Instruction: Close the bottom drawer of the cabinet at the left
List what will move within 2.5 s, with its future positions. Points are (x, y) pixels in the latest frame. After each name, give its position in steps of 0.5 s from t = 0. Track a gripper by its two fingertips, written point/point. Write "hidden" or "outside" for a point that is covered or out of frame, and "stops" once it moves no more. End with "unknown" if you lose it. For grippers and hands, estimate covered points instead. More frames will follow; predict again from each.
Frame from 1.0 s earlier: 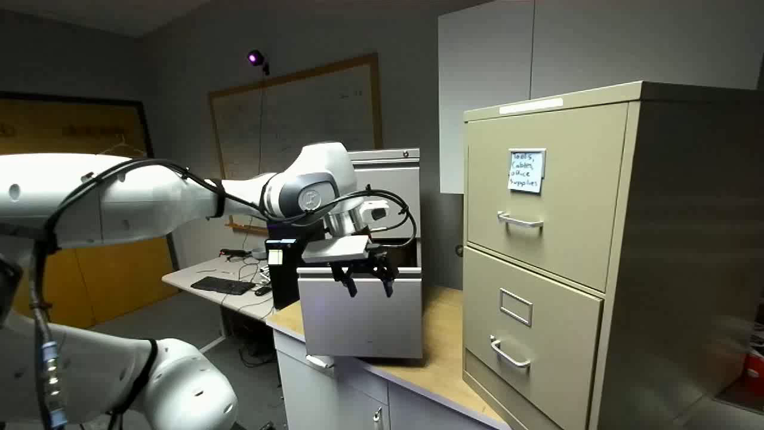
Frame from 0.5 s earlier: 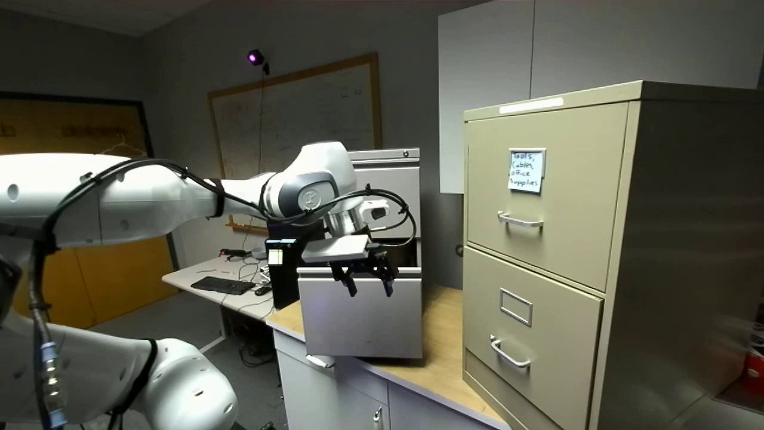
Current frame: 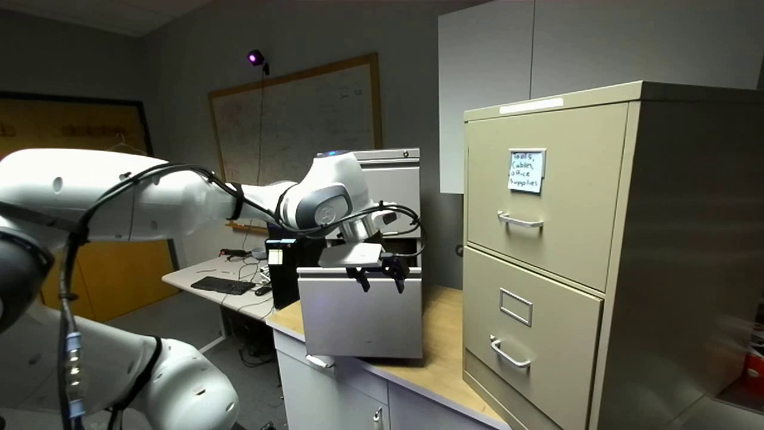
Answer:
gray cabinet drawer: (362, 311) (362, 311) (362, 308) (364, 302) (368, 290) (370, 284)
robot gripper: (366, 290)/(401, 291) (392, 297)/(410, 285) (398, 289)/(412, 275) (398, 276)/(413, 263) (401, 265)/(416, 254) (403, 259)/(418, 250)

